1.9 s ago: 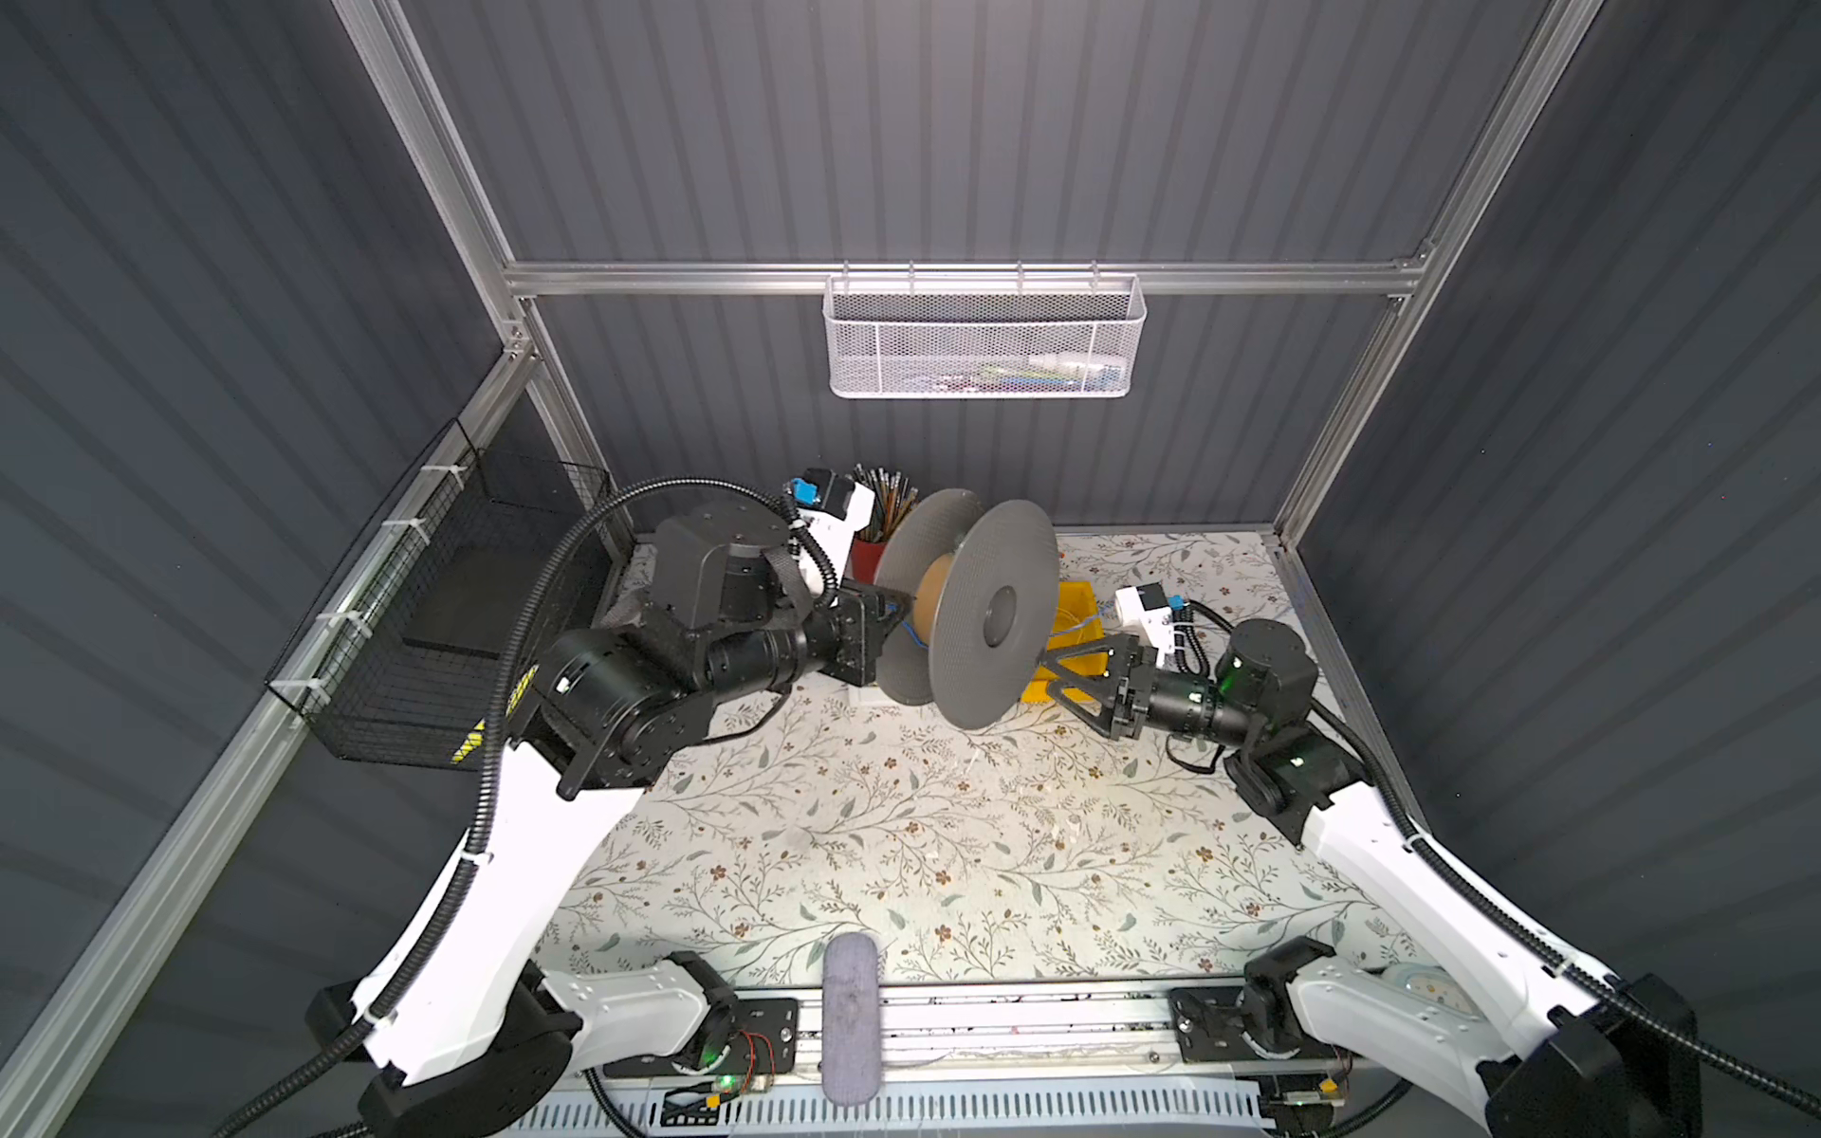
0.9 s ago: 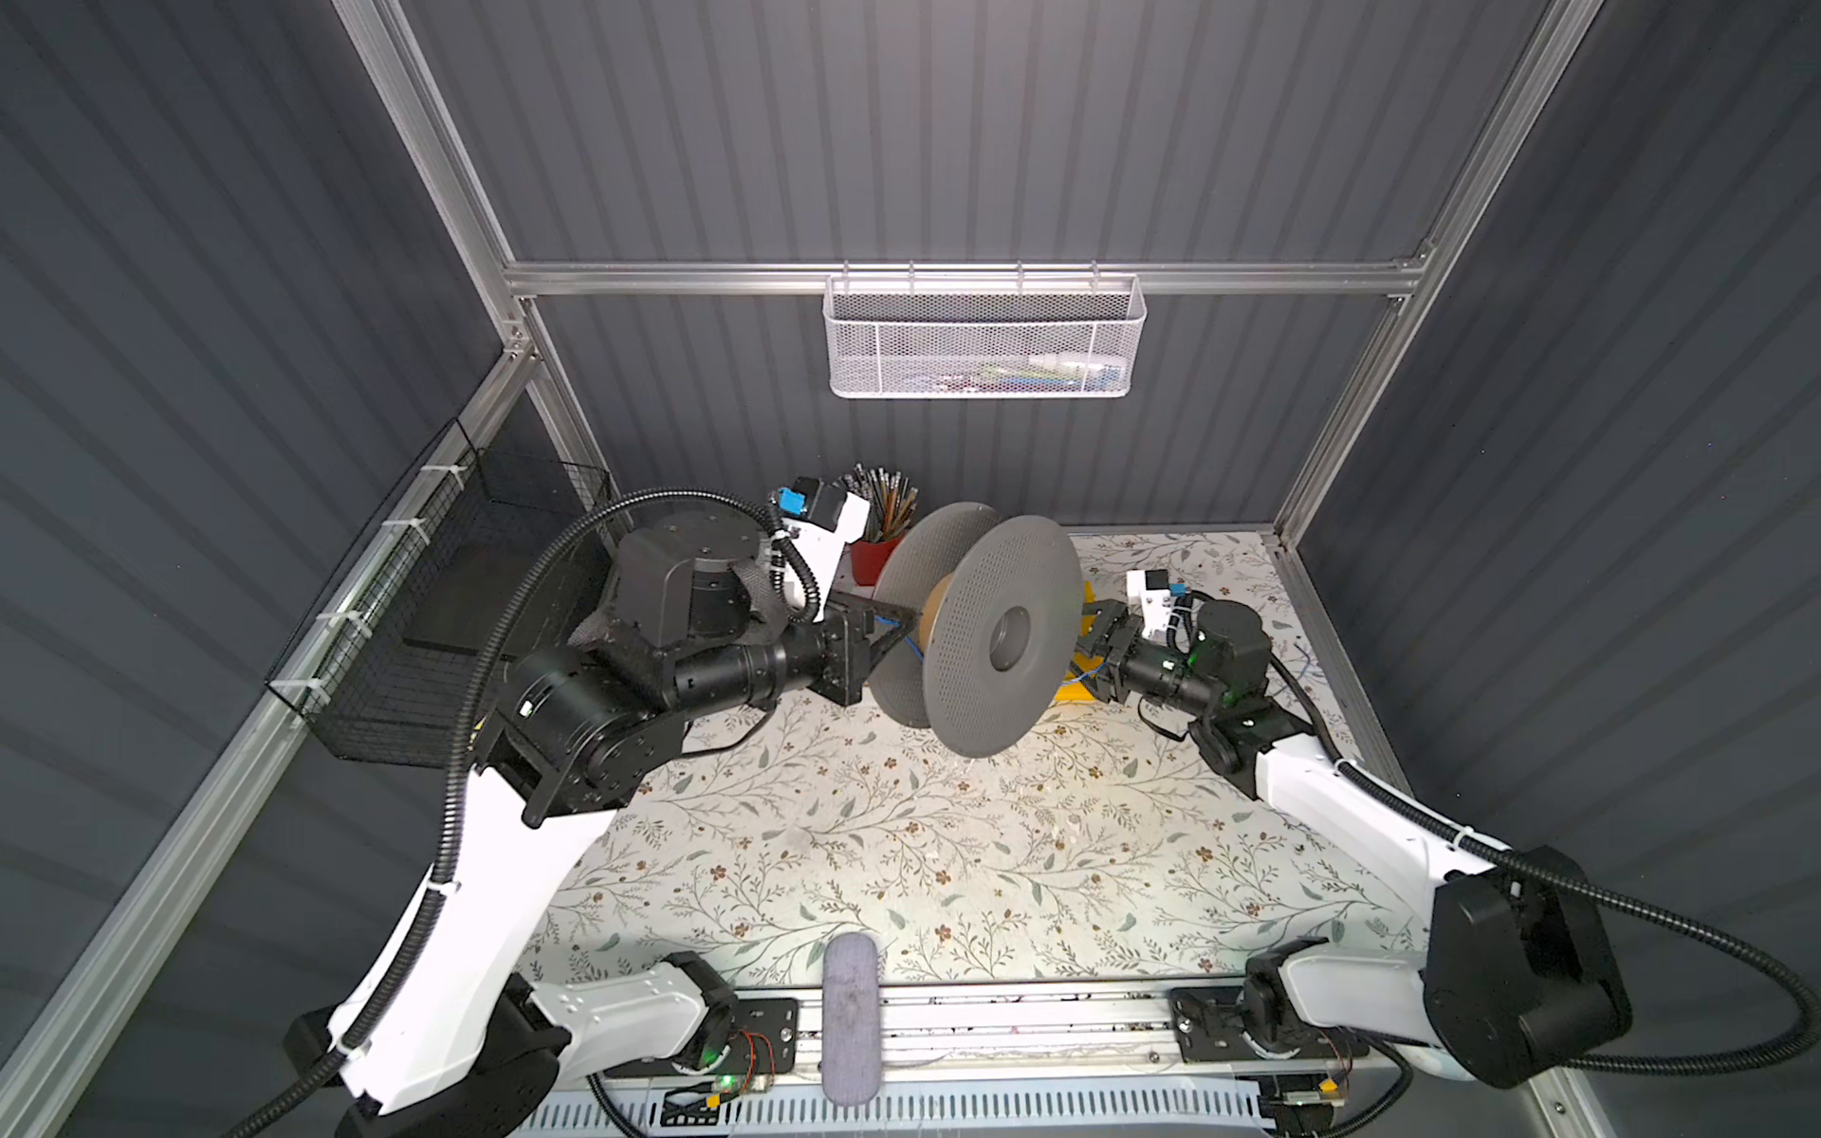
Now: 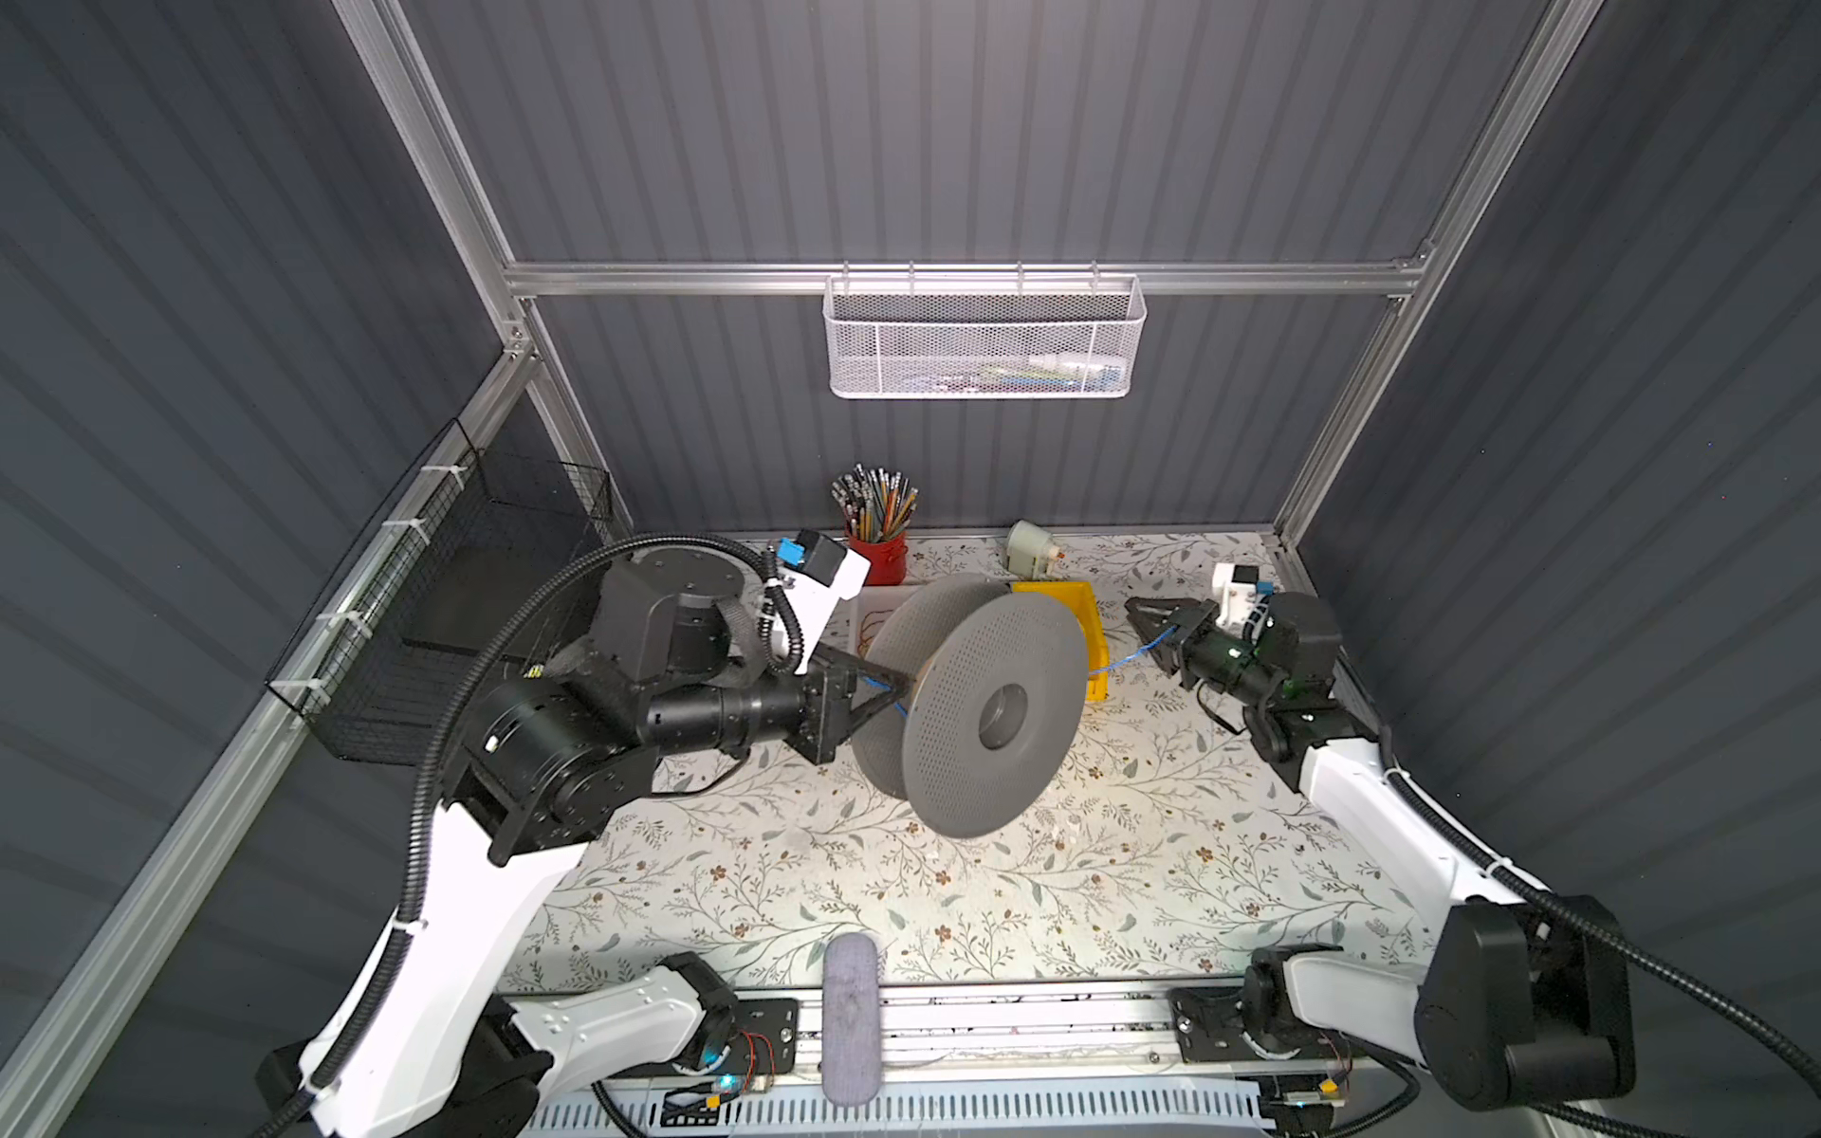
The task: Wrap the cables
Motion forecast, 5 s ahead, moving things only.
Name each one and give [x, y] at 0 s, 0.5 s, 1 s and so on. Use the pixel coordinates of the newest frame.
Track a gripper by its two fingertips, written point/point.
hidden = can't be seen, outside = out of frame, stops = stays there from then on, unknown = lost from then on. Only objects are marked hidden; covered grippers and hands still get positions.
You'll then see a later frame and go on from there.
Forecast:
gray cable spool: [970, 706] [970, 742] [945, 672] [944, 601] [920, 569] [926, 560] [937, 568] [939, 579] [948, 585] [954, 588] [926, 563]
blue cable: [1098, 674] [1094, 650] [1074, 610] [1067, 637] [1040, 687] [1045, 714] [1048, 722] [1050, 725] [1047, 725] [1044, 735] [1006, 741]
robot's left gripper: [909, 685]/[911, 687] [922, 740]/[925, 742] [890, 690]/[893, 692] [887, 603]/[890, 605] [867, 599]/[871, 600] [883, 591]/[886, 591] [914, 612]/[917, 612] [896, 608]/[899, 607] [902, 597]/[904, 595] [900, 586]/[902, 585] [888, 595]/[890, 593]
robot's right gripper: [1127, 603]/[1129, 610] [1147, 523]/[1147, 523] [1110, 537]/[1110, 538] [1028, 598]/[1028, 598] [1005, 667]/[1005, 666] [953, 684]/[954, 683] [997, 736]/[997, 736] [942, 760]/[942, 760] [1009, 715]/[1009, 715] [981, 743]/[990, 734] [1005, 741]/[1029, 736]

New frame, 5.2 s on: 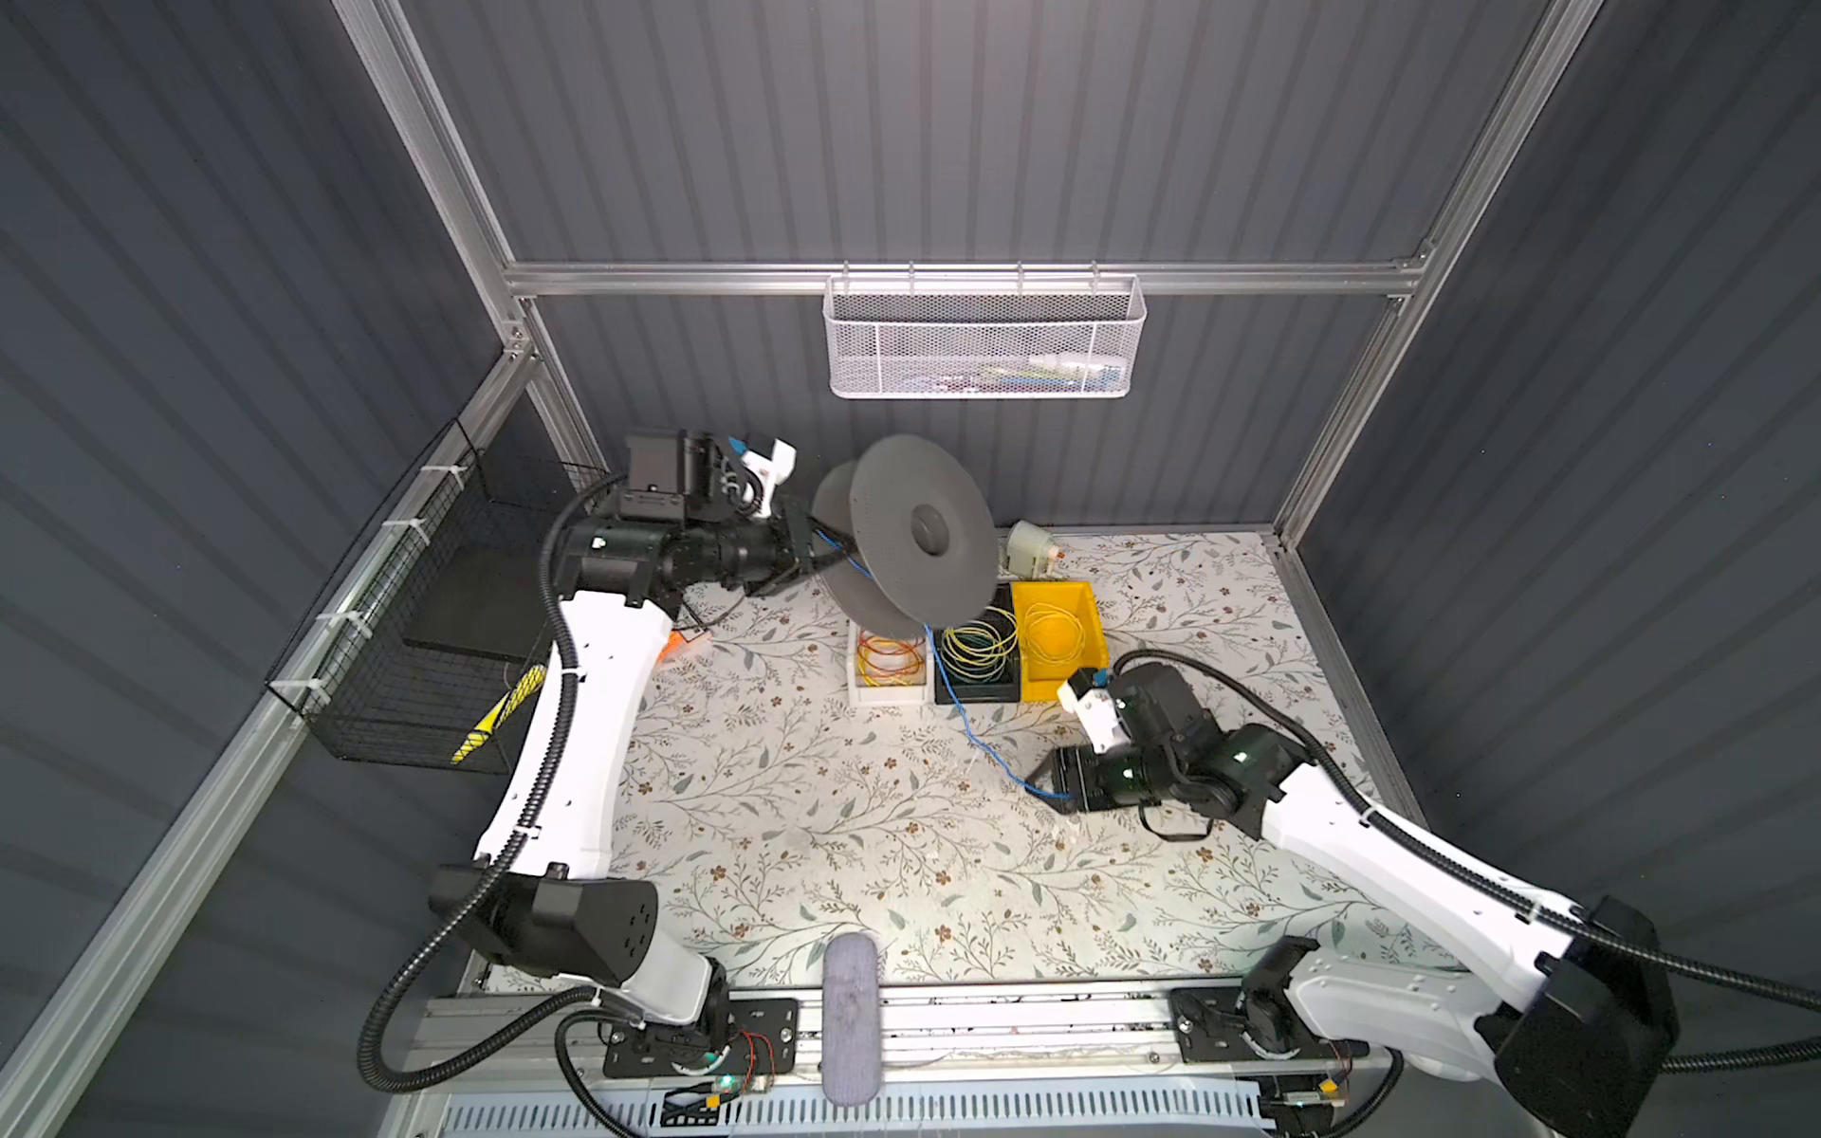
gray cable spool: [905, 538] [871, 493] [883, 545] [894, 553] [880, 523] [868, 566] [876, 578] [879, 564] [930, 597] [978, 698] [993, 724]
blue cable: [973, 740] [917, 759] [957, 783] [994, 781] [1009, 747] [1004, 747] [999, 762] [996, 758] [1043, 747] [1108, 681] [1111, 600]
robot's left gripper: [852, 546]/[854, 544] [823, 499]/[826, 499] [823, 552]/[825, 551] [847, 580]/[850, 580] [832, 529]/[835, 529] [818, 589]/[821, 589] [830, 584]/[833, 584] [832, 572]/[835, 572] [867, 581]/[870, 581] [895, 681]/[897, 682] [966, 772]/[969, 774]
robot's right gripper: [1028, 788]/[1064, 783] [1032, 829]/[1071, 827] [1083, 752]/[1125, 758] [1153, 728]/[1199, 758] [1166, 732]/[1208, 770] [1179, 683]/[1188, 723] [1169, 670]/[1168, 685] [1170, 671]/[1170, 671] [1195, 650]/[1195, 650] [1235, 524]/[1235, 524] [1171, 447]/[1171, 447]

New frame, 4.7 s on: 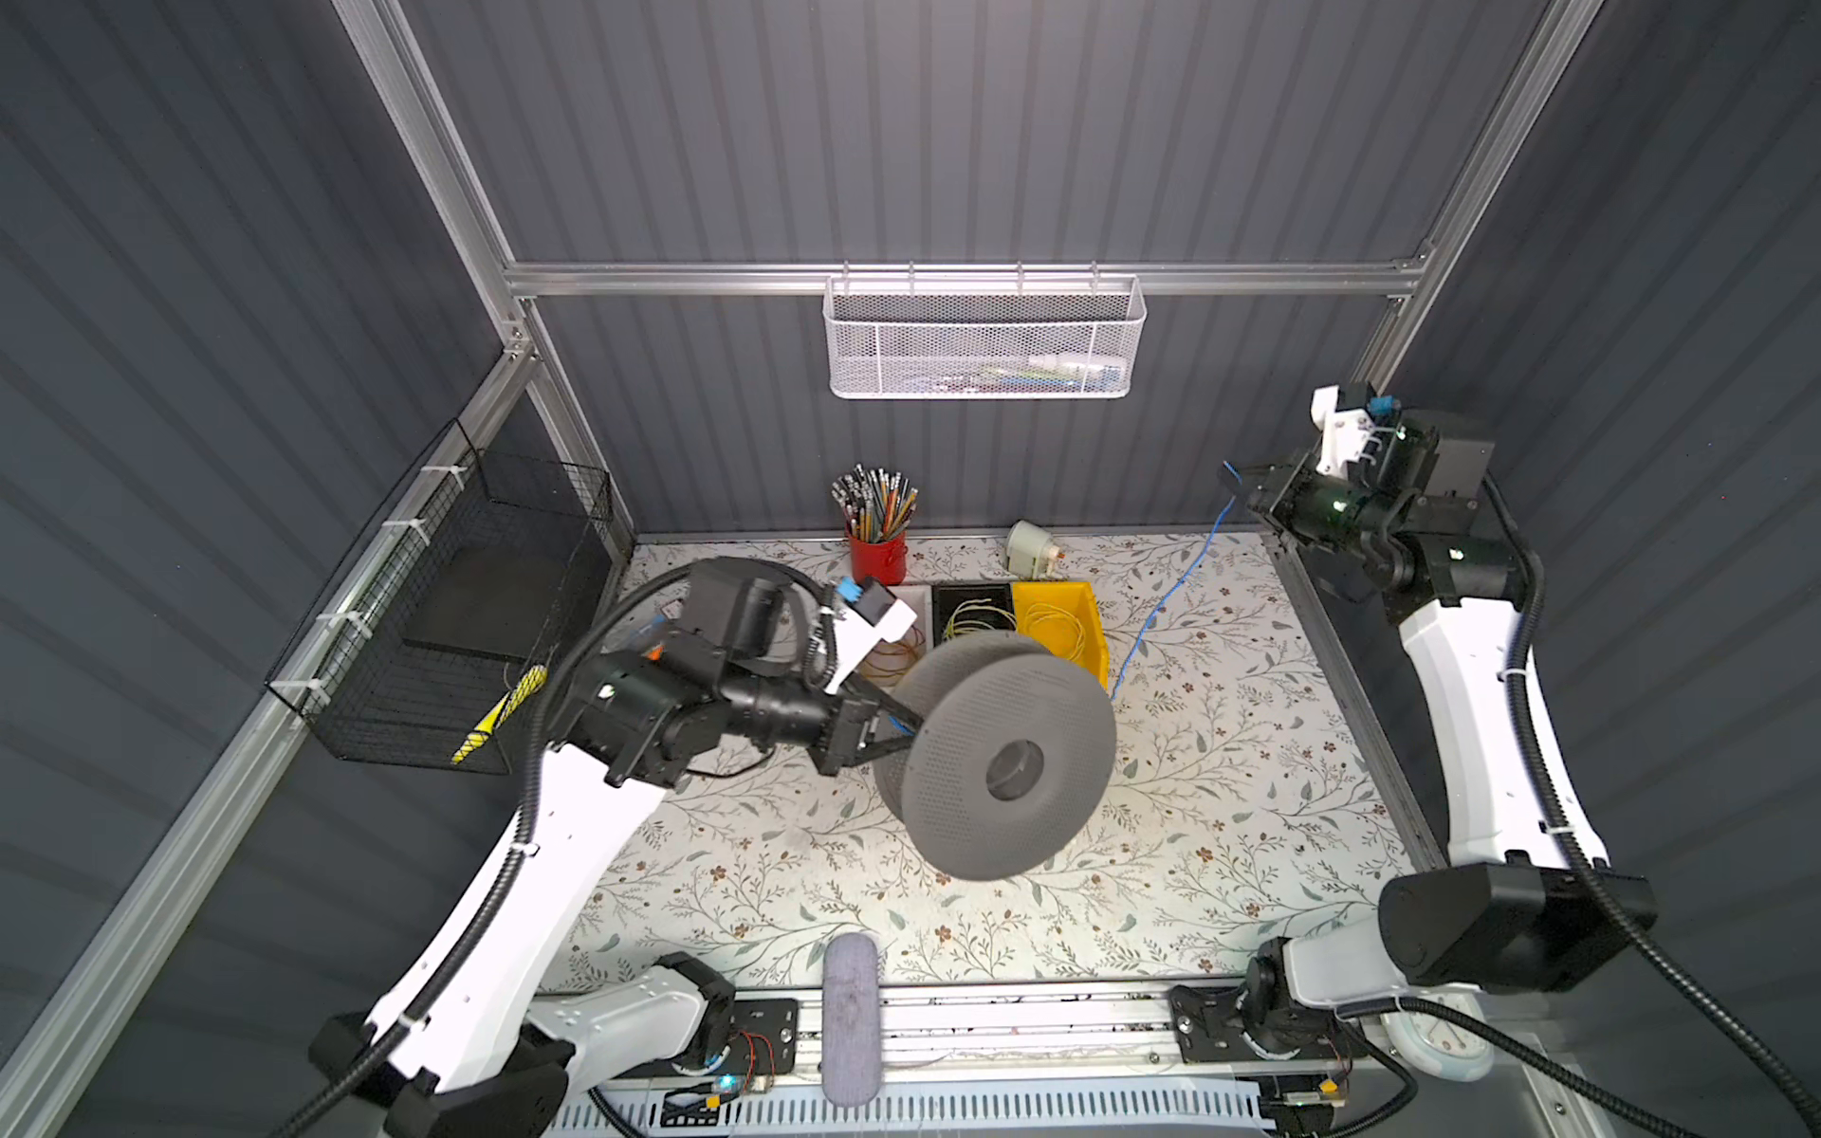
gray cable spool: [993, 754] [993, 704] [993, 622] [983, 539] [1008, 520] [1052, 596] [1054, 636] [1027, 661] [999, 716] [982, 748] [982, 702]
blue cable: [1135, 640] [1095, 573] [1059, 557] [1031, 606] [1081, 612] [1150, 603] hidden hidden hidden hidden hidden
robot's left gripper: [935, 736]/[936, 738] [958, 716]/[961, 718] [967, 638]/[970, 638] [966, 557]/[968, 556] [974, 546]/[976, 544] [979, 637]/[980, 637] [1024, 670]/[1027, 672] [965, 673]/[968, 675] [966, 702]/[968, 705] [960, 723]/[962, 726] [955, 693]/[957, 693]
robot's right gripper: [1221, 469]/[1221, 469] [1138, 440]/[1138, 440] [1045, 490]/[1045, 490] [1028, 690]/[1028, 690] [1152, 651]/[1152, 651] [1182, 582]/[1182, 582] [1134, 543]/[1134, 543] [1055, 604]/[1055, 604] [1011, 705]/[1017, 697] [1031, 684]/[1037, 665] [1141, 617]/[1154, 607]

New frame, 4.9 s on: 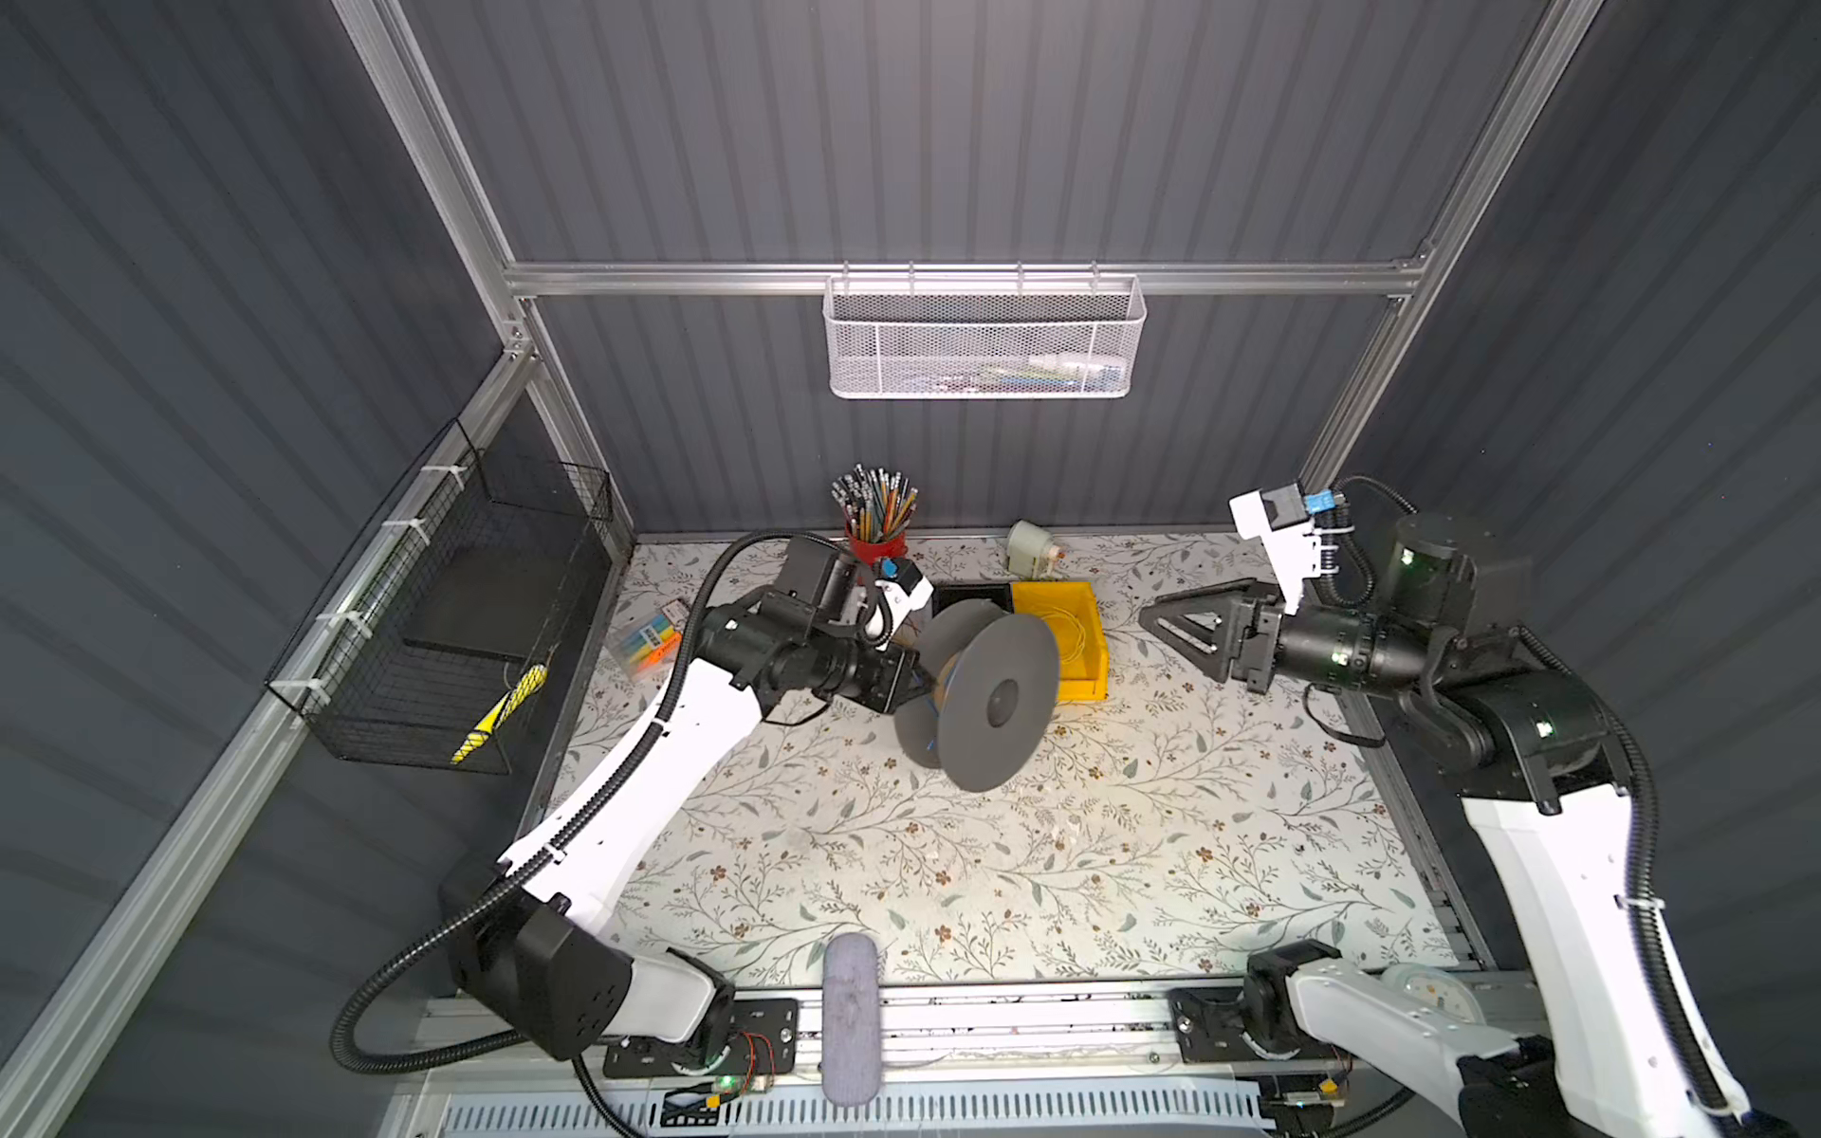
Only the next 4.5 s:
gray cable spool: [976, 694] [1021, 752] [1028, 788] [1022, 802] [1036, 811] stops
robot's left gripper: [937, 686]/[939, 687] [976, 770]/[977, 769] [979, 800]/[980, 799] [976, 814]/[978, 813] [936, 836]/[962, 830] [878, 795]/[925, 793] [756, 657]/[830, 655] [700, 739]/[769, 733] [707, 702]/[773, 694] [707, 698]/[773, 690]
robot's right gripper: [1141, 615]/[1153, 605] [1109, 653]/[1121, 650] [1049, 702]/[1064, 699] [1024, 737]/[1041, 734] [1021, 735]/[1041, 731] [1044, 714]/[1086, 703] [1194, 639]/[1270, 637] [1201, 708]/[1270, 719] [1187, 673]/[1252, 680] [1180, 671]/[1244, 675]

